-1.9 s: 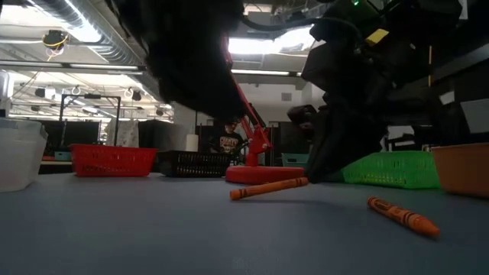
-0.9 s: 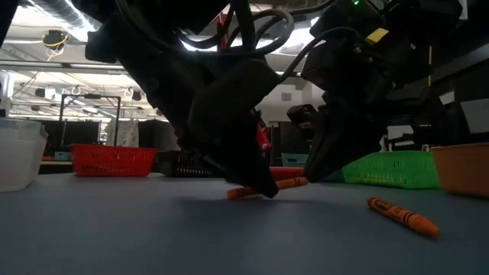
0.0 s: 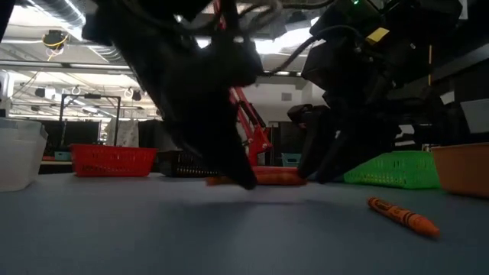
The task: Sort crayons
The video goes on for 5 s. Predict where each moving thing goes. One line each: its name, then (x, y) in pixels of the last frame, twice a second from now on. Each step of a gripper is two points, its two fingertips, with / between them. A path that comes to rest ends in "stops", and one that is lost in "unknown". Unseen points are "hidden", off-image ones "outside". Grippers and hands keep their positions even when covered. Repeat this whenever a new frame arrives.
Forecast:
orange crayon: (256, 181) (144, 88) (42, 68) hidden hidden hidden hidden hidden hidden hidden hidden
orange crayon: (403, 217) (403, 217) (403, 217) (403, 217) (401, 217) (396, 217) (390, 217) (377, 215) (336, 205) (257, 152) (225, 112)
robot's left gripper: (250, 185)/(251, 185) (176, 85)/(175, 84) outside outside (35, 63)/(28, 56) (66, 47)/(60, 36) (72, 45)/(66, 34) (97, 34)/(94, 22) (101, 30)/(98, 16) (117, 23)/(114, 10) (147, 57)/(142, 52)
robot's right gripper: (319, 179)/(302, 175) (328, 179)/(310, 176) (369, 167)/(340, 172) (455, 166)/(399, 167) (409, 177)/(364, 169) (406, 183)/(363, 175) (414, 225)/(369, 213) (396, 222)/(386, 219) (374, 212)/(367, 210) (285, 163)/(282, 161) (257, 124)/(256, 122)

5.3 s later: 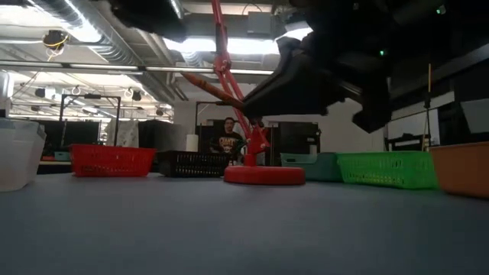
orange crayon: (215, 91) (218, 80) (221, 71) (221, 72) (216, 72) (138, 80) (14, 92) (8, 93) hidden hidden hidden
robot's left gripper: (184, 43)/(182, 36) (212, 57)/(211, 49) (215, 67)/(215, 58) (213, 65)/(213, 64) (214, 63)/(214, 62) (124, 68)/(123, 67) (7, 82)/(6, 82) (0, 81)/outside (38, 86)/(30, 85) (201, 34)/(201, 33) outside
robot's right gripper: (246, 110)/(245, 109) (233, 92)/(232, 91) (226, 72)/(226, 72) (227, 73)/(227, 73) (226, 72)/(226, 71) (227, 76)/(228, 74) (228, 80)/(229, 78) (228, 80)/(229, 77) (230, 69)/(231, 69) outside outside

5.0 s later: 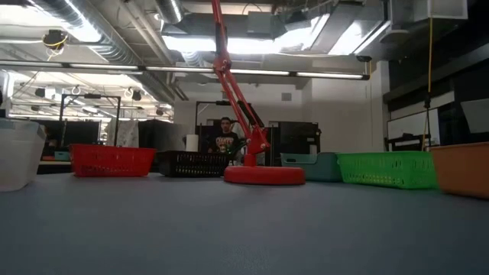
robot's left gripper: outside outside (121, 30)/(121, 30) (129, 62)/(129, 62) stops
robot's right gripper: outside outside (396, 9)/(386, 20) (397, 39)/(386, 51) (397, 63)/(386, 72) (395, 83)/(385, 89) (386, 93)/(376, 99) (386, 78)/(377, 84) stops

